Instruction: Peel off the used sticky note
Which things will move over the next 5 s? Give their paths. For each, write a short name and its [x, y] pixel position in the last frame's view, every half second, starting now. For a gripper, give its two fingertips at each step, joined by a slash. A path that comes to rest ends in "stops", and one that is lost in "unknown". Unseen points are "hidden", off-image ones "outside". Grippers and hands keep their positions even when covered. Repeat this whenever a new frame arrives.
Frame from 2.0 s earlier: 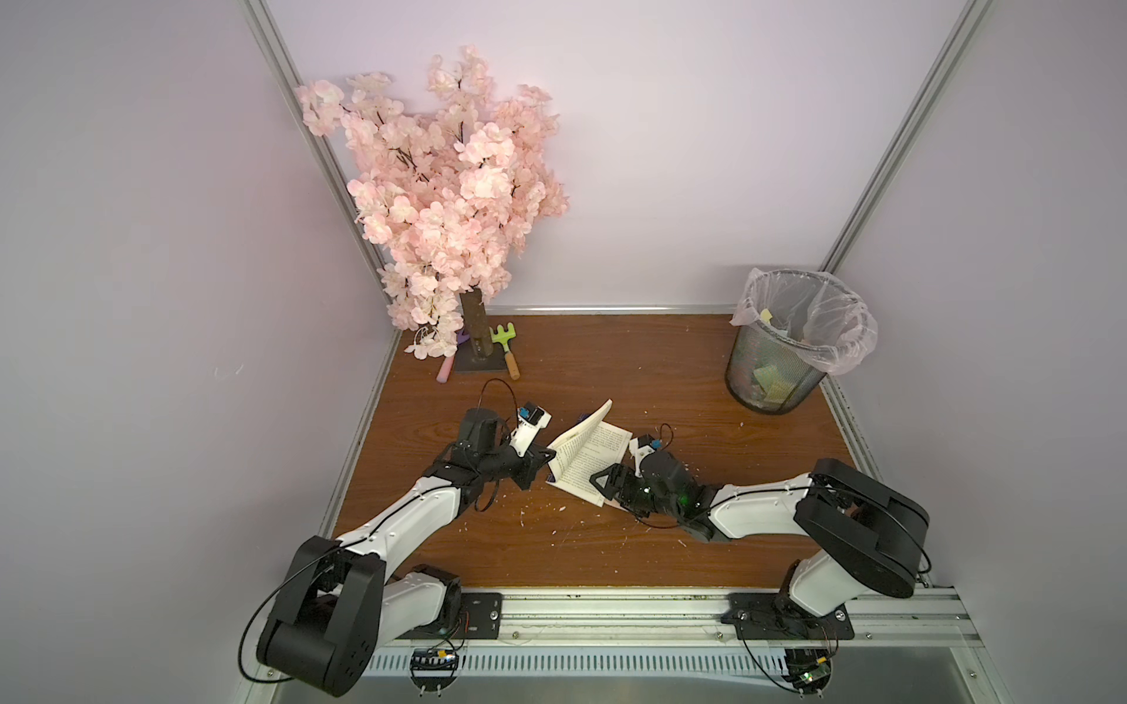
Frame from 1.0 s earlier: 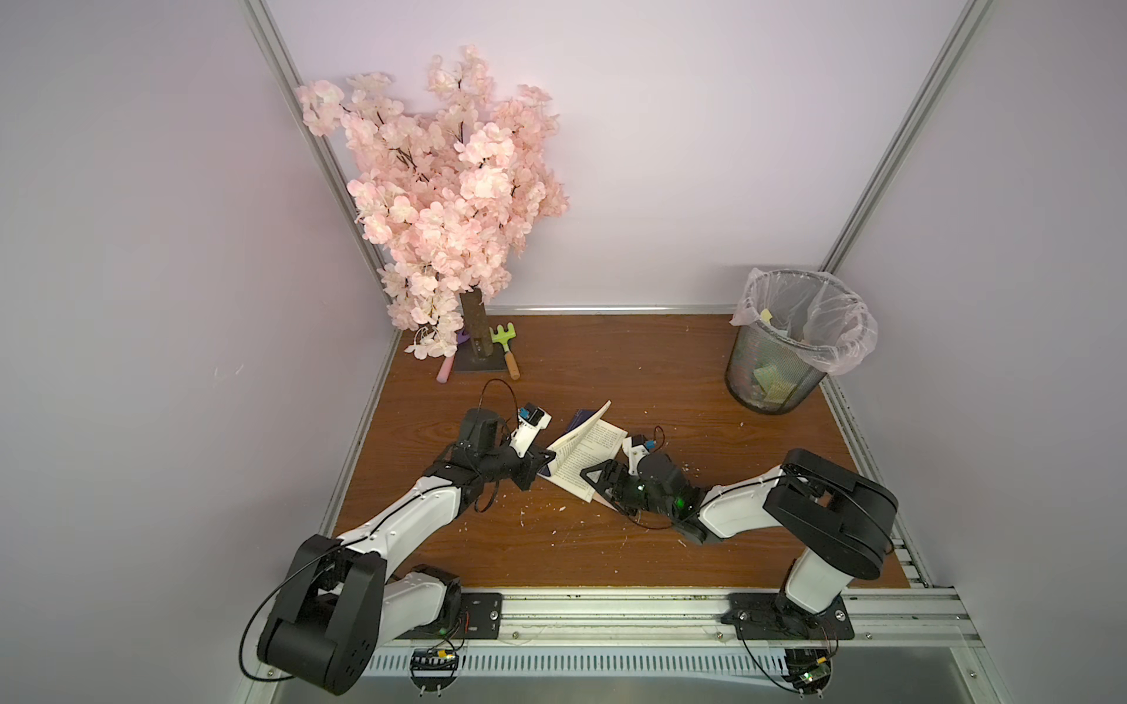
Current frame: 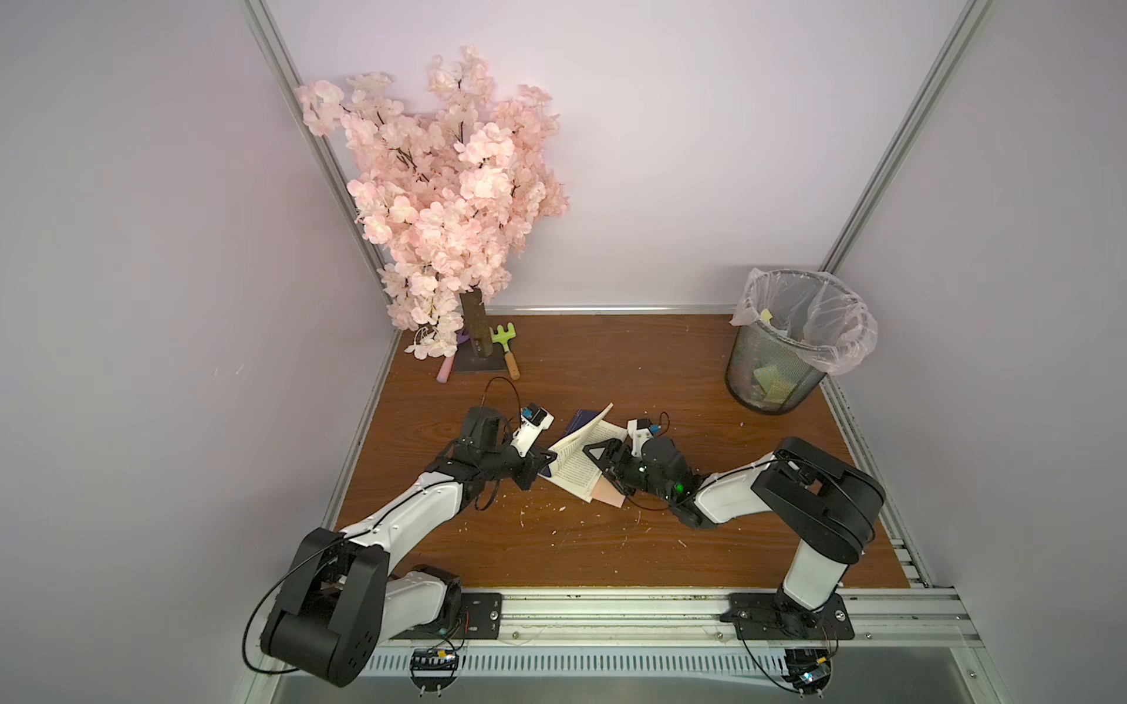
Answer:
robot's left gripper: [555, 456]/[556, 457] [560, 461]/[561, 462] [554, 449]/[571, 472] [554, 457]/[574, 497] [553, 449]/[574, 490] [552, 454]/[570, 494] [558, 463]/[565, 478] [565, 469]/[566, 470] [566, 455]/[566, 456] [559, 451]/[559, 451] [542, 438]/[543, 439]
robot's right gripper: [584, 449]/[597, 465] [578, 426]/[590, 443] [584, 439]/[589, 445] [584, 442]/[584, 442] [583, 440]/[584, 440] [583, 436]/[583, 436] [583, 433]/[583, 434] [586, 425]/[592, 433] [596, 414]/[610, 428] [585, 459]/[590, 462] [578, 461]/[579, 461]

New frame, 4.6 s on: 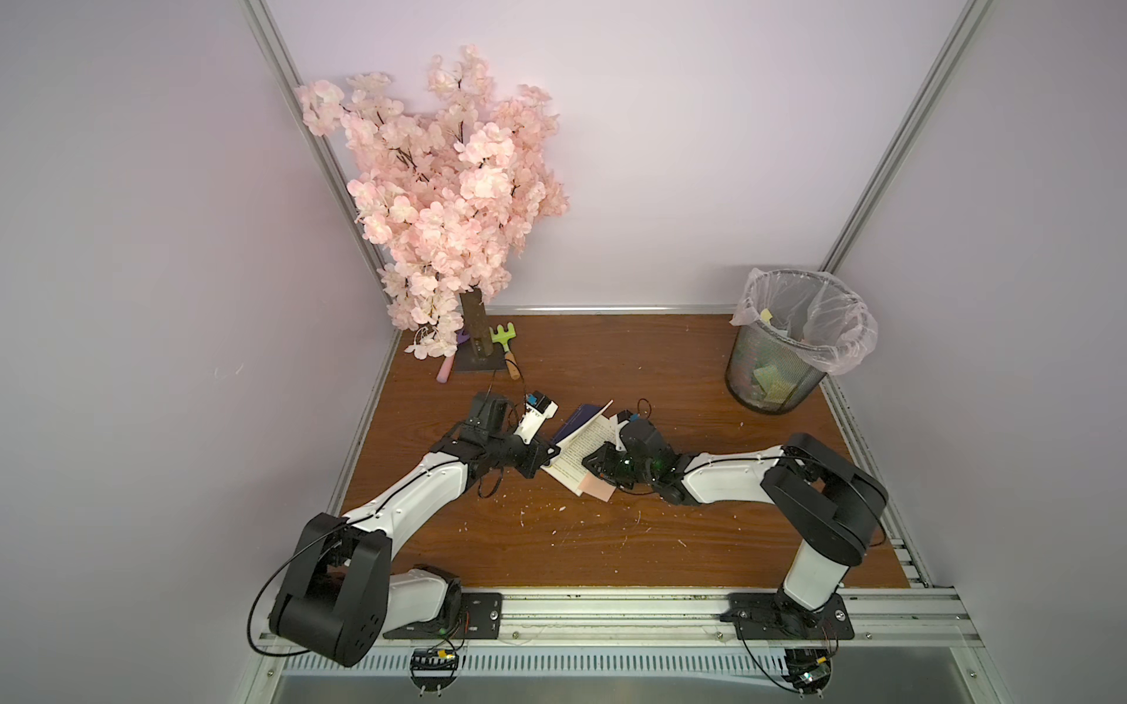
pink sticky note: [599, 486] [590, 480] [590, 479] [587, 477] [585, 475] [586, 477] [622, 466] [702, 394] [782, 321] hidden hidden
robot's left gripper: [558, 450]/[559, 450] [539, 437]/[539, 437] stops
robot's right gripper: [583, 461]/[587, 463] [576, 460]/[578, 460] [574, 454]/[578, 456] [590, 439]/[603, 444] [585, 482]/[601, 488] [586, 487]/[586, 487] [618, 475]/[618, 475] [670, 369]/[670, 369] [811, 301]/[811, 301] [801, 280]/[820, 294] [799, 272]/[825, 287]

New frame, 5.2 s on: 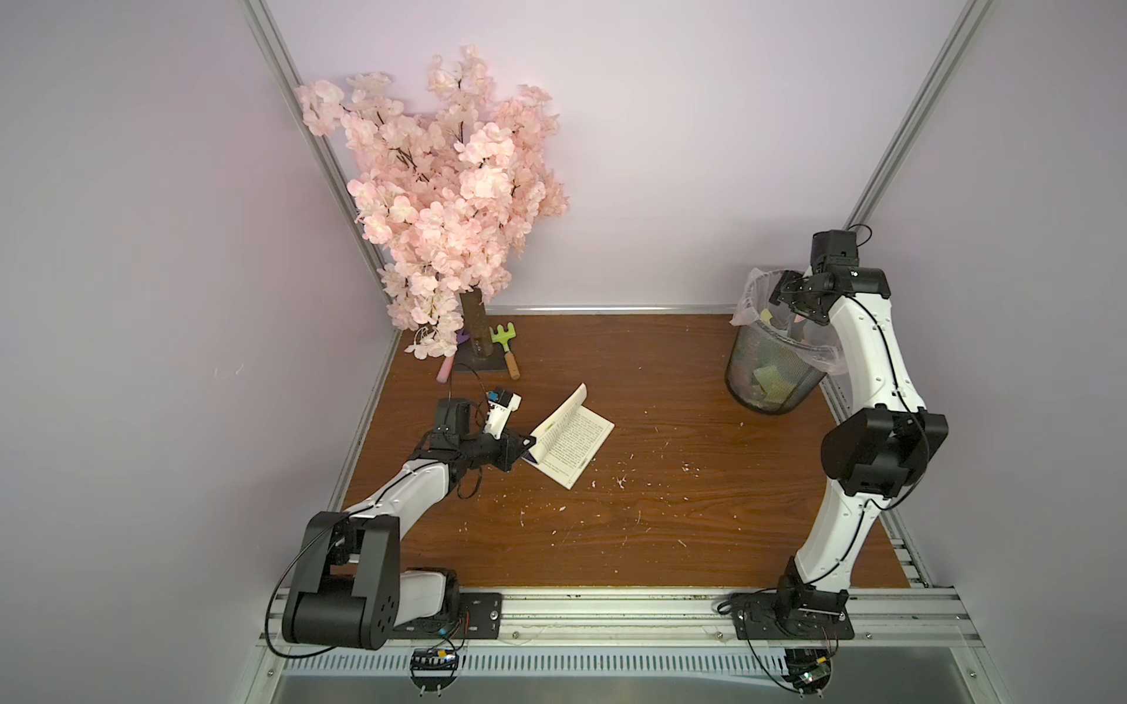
robot's left gripper: [534, 440]/[534, 440] [534, 440]/[534, 440] [534, 440]/[534, 440] [534, 440]/[534, 440] [533, 437]/[556, 461] [517, 430]/[518, 430] [538, 457]/[538, 457] [524, 424]/[542, 438] [468, 416]/[508, 425] [460, 408]/[501, 414] [455, 404]/[497, 407]
robot's right gripper: [780, 293]/[810, 305] [768, 280]/[809, 290] [728, 289]/[766, 298] [743, 277]/[780, 291] [708, 317]/[748, 324] [642, 448]/[675, 447] [656, 424]/[689, 425] [673, 410]/[711, 412] [693, 404]/[736, 403] [726, 414]/[770, 413] [723, 416]/[765, 413]

